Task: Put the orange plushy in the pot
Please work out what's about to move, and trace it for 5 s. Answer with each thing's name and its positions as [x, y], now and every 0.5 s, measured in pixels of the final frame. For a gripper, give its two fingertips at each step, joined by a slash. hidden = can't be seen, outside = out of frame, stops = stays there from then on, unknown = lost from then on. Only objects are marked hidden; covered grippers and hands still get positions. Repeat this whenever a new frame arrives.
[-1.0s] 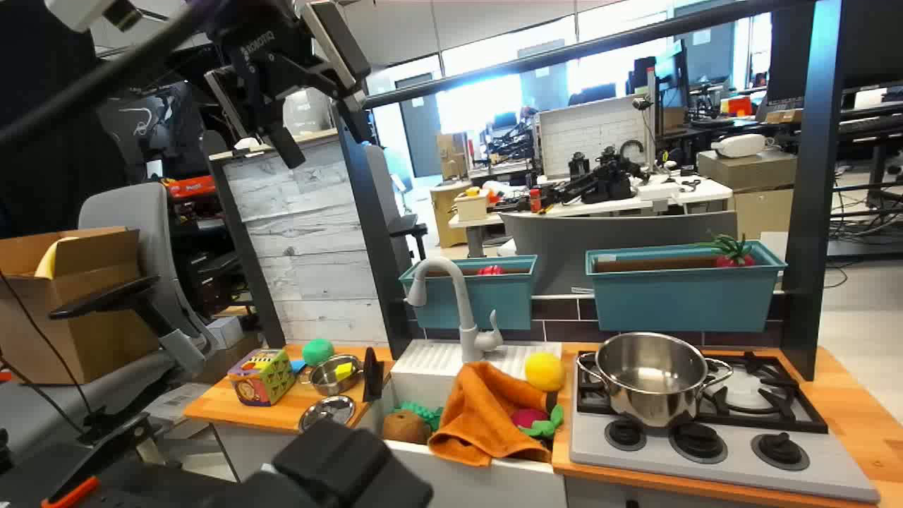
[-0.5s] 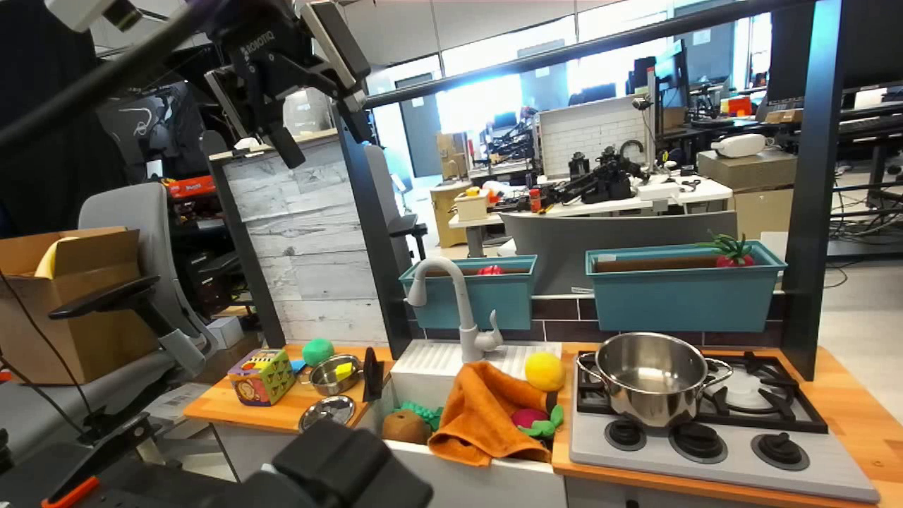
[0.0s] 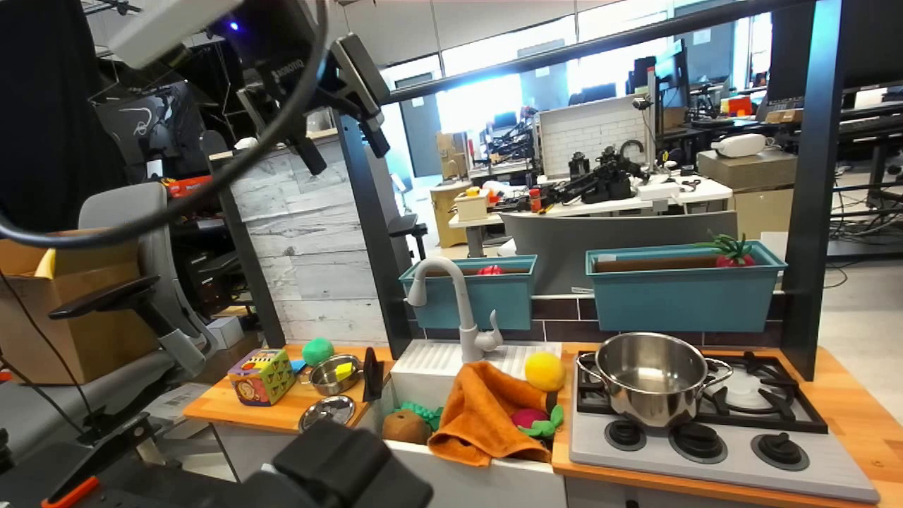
gripper: [383, 153]/[324, 171] [438, 217]/[392, 213] [499, 274]/[460, 258] [552, 313]/[521, 288] [552, 334]/[527, 306] [548, 334]/[525, 308] [552, 335]/[525, 309] [568, 334]/[530, 309] [564, 357]/[521, 332] [551, 359]/[513, 334] [559, 368]/[527, 341]

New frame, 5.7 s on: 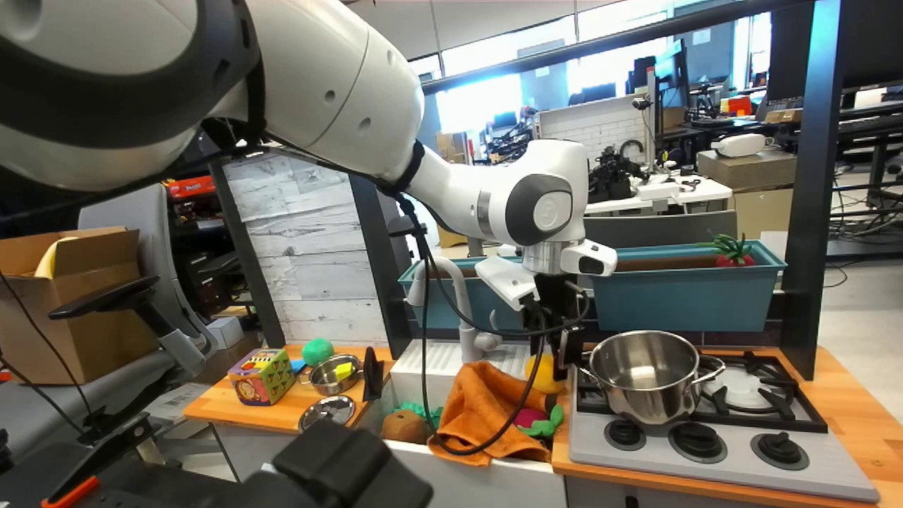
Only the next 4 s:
orange plush ball: [546, 373] [548, 368] [550, 363] [556, 323] [583, 302] [617, 309] [631, 320] [637, 322] [649, 319]
gripper: [560, 378]/[537, 356] [558, 370]/[551, 363] [556, 358]/[552, 355] [561, 316]/[556, 314] [589, 297]/[583, 295] [627, 303]/[620, 300] [639, 314]/[633, 311] [645, 315]/[640, 311] [660, 313]/[649, 302]

